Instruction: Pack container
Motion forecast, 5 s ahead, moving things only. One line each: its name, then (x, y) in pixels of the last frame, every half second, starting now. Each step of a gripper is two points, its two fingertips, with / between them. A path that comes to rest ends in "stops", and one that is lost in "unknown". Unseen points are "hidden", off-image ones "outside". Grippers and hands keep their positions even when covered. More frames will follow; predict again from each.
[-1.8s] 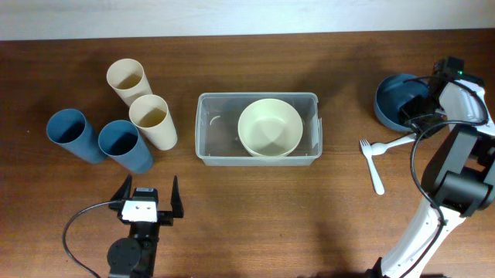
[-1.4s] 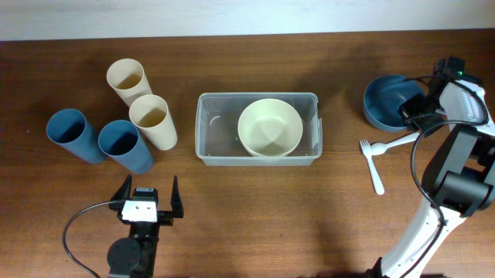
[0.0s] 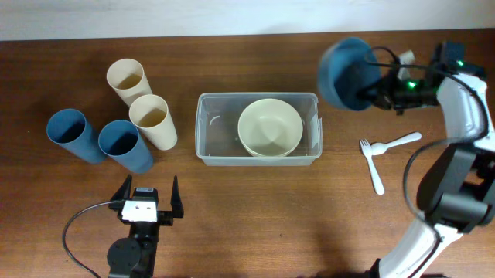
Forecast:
blue bowl: (350, 73) (286, 96) (274, 109) (271, 116) (269, 122) stops
robot's right gripper: (352, 92)/(352, 92) (300, 109)/(300, 109) (305, 118)/(305, 118) (297, 125)/(297, 125) (293, 124)/(300, 125) (299, 121)/(308, 122) (383, 117)/(397, 127) (384, 142)/(395, 153) (383, 138)/(392, 150) (380, 141)/(389, 153) (378, 140)/(383, 146)

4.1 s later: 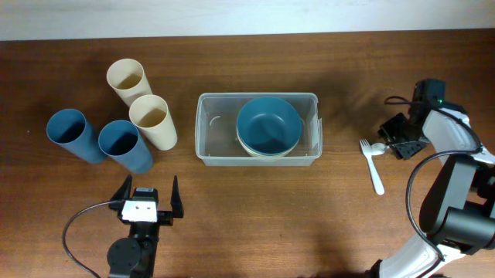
white plastic spoon: (396, 144) (395, 143) (388, 139) (383, 137) (380, 139) (378, 142) (376, 144) (376, 144) (377, 145) (380, 148) (374, 152)
white plastic fork: (372, 166) (372, 166) (369, 166) (366, 168) (364, 169) (362, 170) (360, 171) (360, 171) (360, 171) (360, 171) (357, 175)
robot's right gripper: (382, 139)/(391, 151) (380, 140)/(389, 152) (376, 138)/(380, 143) (373, 139)/(374, 141) (371, 143)/(371, 143) (371, 146)/(371, 146) (374, 145)/(374, 145) (380, 135)/(396, 148) (385, 130)/(399, 141) (389, 130)/(393, 133) (383, 135)/(384, 135)

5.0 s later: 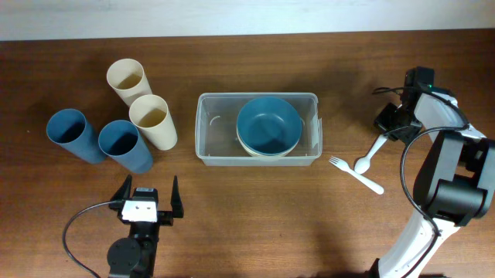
white plastic spoon: (374, 152) (372, 156) (369, 158) (367, 158) (371, 162) (373, 164) (373, 164) (373, 164) (374, 164) (371, 161) (371, 145)
robot's right gripper: (383, 135)/(384, 135) (382, 137)/(383, 138) (387, 119)/(393, 123) (373, 132)/(384, 138) (361, 144)/(372, 151) (367, 142)/(379, 149) (359, 152)/(372, 158) (353, 166)/(366, 172) (351, 171)/(365, 177) (349, 160)/(361, 168) (351, 141)/(363, 149)

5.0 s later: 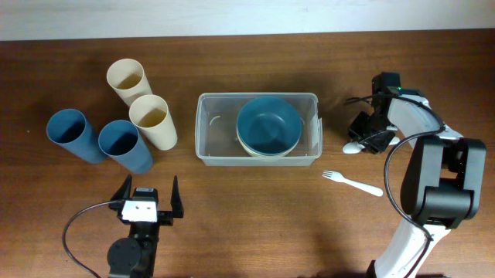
white plastic spoon: (371, 145) (367, 143) (365, 142) (367, 142) (367, 142) (367, 142) (369, 146) (371, 149) (373, 146) (370, 136) (352, 124)
robot's right gripper: (351, 141)/(363, 149) (358, 144)/(360, 145) (357, 140)/(364, 145) (372, 130)/(383, 137) (372, 126)/(383, 131) (369, 127)/(381, 133) (375, 133)/(380, 136) (376, 135)/(379, 137) (377, 136)/(379, 138) (373, 125)/(375, 126) (351, 107)/(354, 108)

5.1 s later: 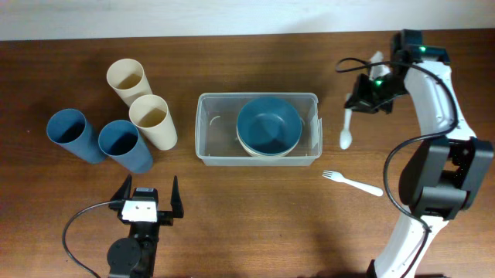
white plastic spoon: (347, 121) (321, 113) (307, 119) (297, 131) (293, 135) stops
robot's right gripper: (344, 106)/(346, 107) (315, 95)/(319, 96) (307, 100)/(310, 101) (305, 105)/(315, 107) (326, 101)/(345, 106) (355, 115)/(381, 120) (351, 155)/(378, 159) (332, 170)/(360, 172) (331, 179)/(358, 177) (331, 187)/(356, 185) (329, 181)/(355, 178)

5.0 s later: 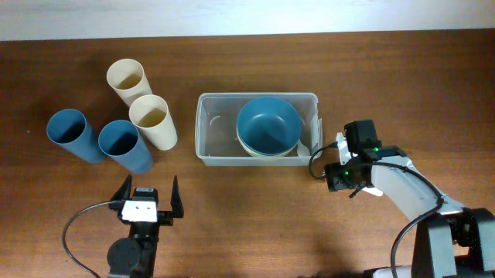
white plastic fork: (353, 183) (353, 183) (353, 183) (354, 181) (357, 180) (359, 179) (359, 177) (358, 175) (360, 165) (363, 151) (350, 124)
robot's right gripper: (329, 181)/(355, 178) (331, 183)/(356, 179) (333, 181)/(358, 178) (335, 182)/(360, 179) (335, 167)/(362, 165) (358, 165)/(380, 168) (359, 164)/(369, 166) (359, 164)/(360, 165) (357, 166)/(358, 166) (364, 138)/(364, 138) (340, 110)/(340, 110)

